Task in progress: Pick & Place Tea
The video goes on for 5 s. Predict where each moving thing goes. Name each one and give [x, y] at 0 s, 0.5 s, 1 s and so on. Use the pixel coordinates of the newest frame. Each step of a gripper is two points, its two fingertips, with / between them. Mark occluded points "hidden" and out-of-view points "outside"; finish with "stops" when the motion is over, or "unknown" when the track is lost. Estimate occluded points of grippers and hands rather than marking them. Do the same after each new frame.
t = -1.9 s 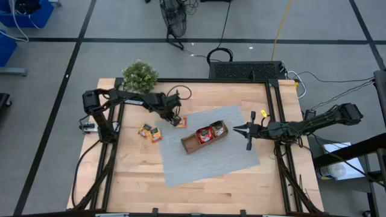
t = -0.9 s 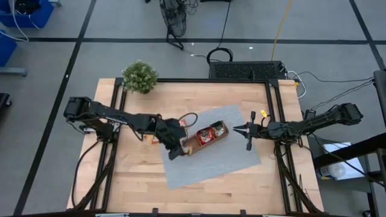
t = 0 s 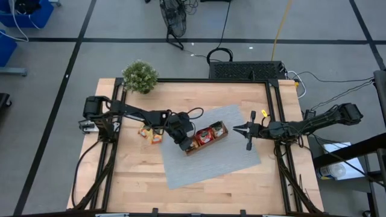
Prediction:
robot's left gripper: [191, 149]/[191, 149] [192, 145]/[192, 146] [190, 140]/[190, 140] [196, 156]/[197, 160] [200, 151]/[201, 156] [196, 147]/[197, 152] [194, 145]/[195, 150] [194, 147]/[195, 151] [194, 148]/[195, 152] [194, 150]/[195, 152] [195, 151]/[195, 153]

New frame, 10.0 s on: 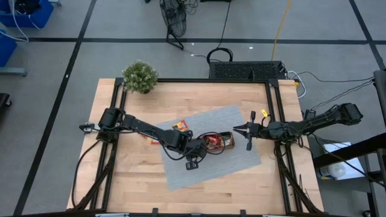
robot's left gripper: [196, 151]/[197, 152] [196, 151]/[197, 153] [198, 151]/[198, 154] [197, 152]/[197, 152] [195, 146]/[195, 146] [195, 140]/[195, 140] [195, 140]/[195, 141] [195, 140]/[195, 141] [188, 127]/[191, 133] [171, 126]/[174, 131] [153, 138]/[158, 141]

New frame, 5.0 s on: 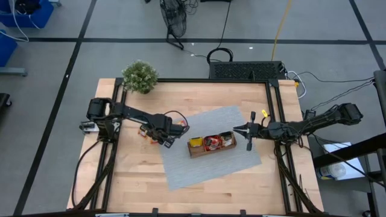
yellow tea packet: [156, 138] [156, 138] [155, 138] hidden hidden hidden hidden [194, 143] [196, 146] stops
robot's left gripper: [153, 138]/[158, 141] [154, 139]/[159, 142] [158, 140]/[158, 140] [165, 138]/[165, 138] [154, 138]/[163, 141] [154, 140]/[161, 142] [173, 136]/[174, 137] [195, 148]/[196, 150] [197, 143]/[197, 144] [195, 143]/[197, 149] [194, 147]/[196, 153]

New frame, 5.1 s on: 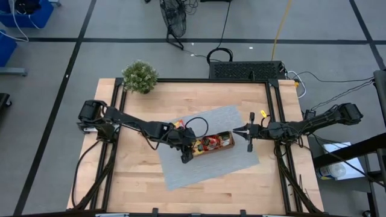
robot's left gripper: [194, 146]/[196, 152] [196, 148]/[198, 155] [201, 149]/[202, 156] [201, 146]/[201, 151] [201, 149]/[201, 149] [204, 152]/[205, 154] [196, 141]/[200, 151] [195, 142]/[199, 149] [193, 146]/[193, 147] [197, 142]/[197, 142] [199, 145]/[199, 145]

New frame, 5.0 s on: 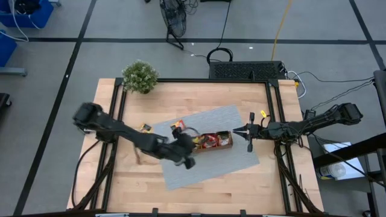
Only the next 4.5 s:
robot's left gripper: [199, 145]/[199, 145] [189, 141]/[189, 141] [196, 144]/[196, 144] [196, 143]/[197, 147] [197, 135]/[198, 144] [201, 149]/[201, 150] [197, 147]/[197, 147] stops

